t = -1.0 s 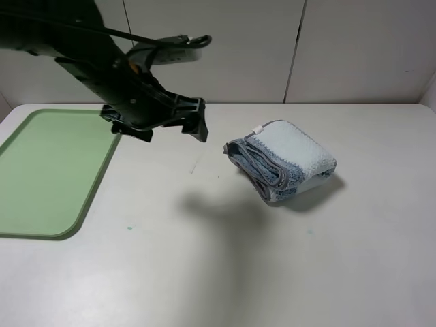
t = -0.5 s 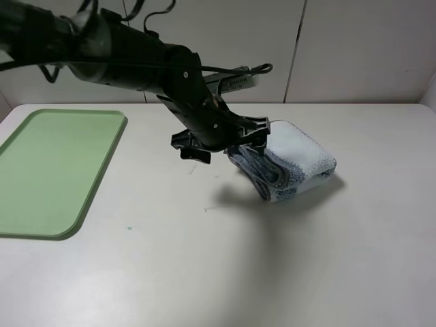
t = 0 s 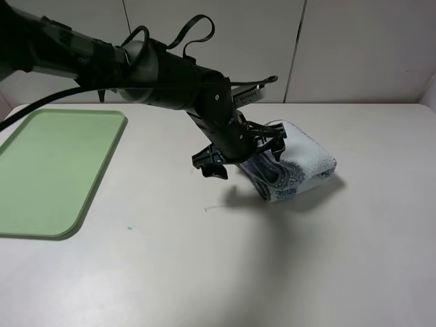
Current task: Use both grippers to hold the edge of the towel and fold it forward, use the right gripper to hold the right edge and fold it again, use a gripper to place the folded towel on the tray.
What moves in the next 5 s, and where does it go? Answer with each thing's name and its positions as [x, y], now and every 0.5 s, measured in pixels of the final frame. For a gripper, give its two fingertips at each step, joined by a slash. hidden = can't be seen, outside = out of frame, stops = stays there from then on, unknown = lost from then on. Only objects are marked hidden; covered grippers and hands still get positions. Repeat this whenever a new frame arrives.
folded blue and white towel: [281, 161] [281, 161] [283, 161] [283, 162] [263, 167] [238, 170] [196, 162] [147, 148] [93, 129] [50, 122] [43, 128]
black robot gripper: [225, 178]/[278, 161] [235, 179]/[282, 160] [241, 181]/[278, 166] [252, 175]/[262, 170] [235, 165]/[245, 164] [215, 154]/[225, 156] [180, 139]/[191, 141] [128, 126]/[140, 129] [72, 108]/[84, 111] [27, 104]/[40, 108] [17, 118]/[30, 121]

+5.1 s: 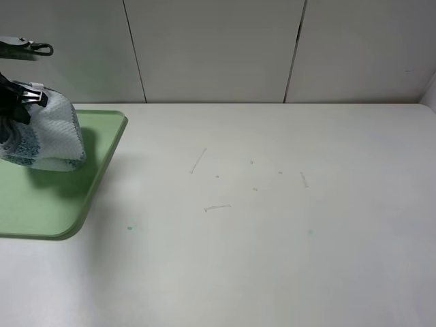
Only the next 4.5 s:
folded blue and white towel: [42, 129] [44, 144] stops
black robot gripper: [14, 121]/[28, 124] [1, 125]/[50, 124] [0, 118]/[43, 117] [0, 114]/[19, 112] outside outside outside outside outside outside

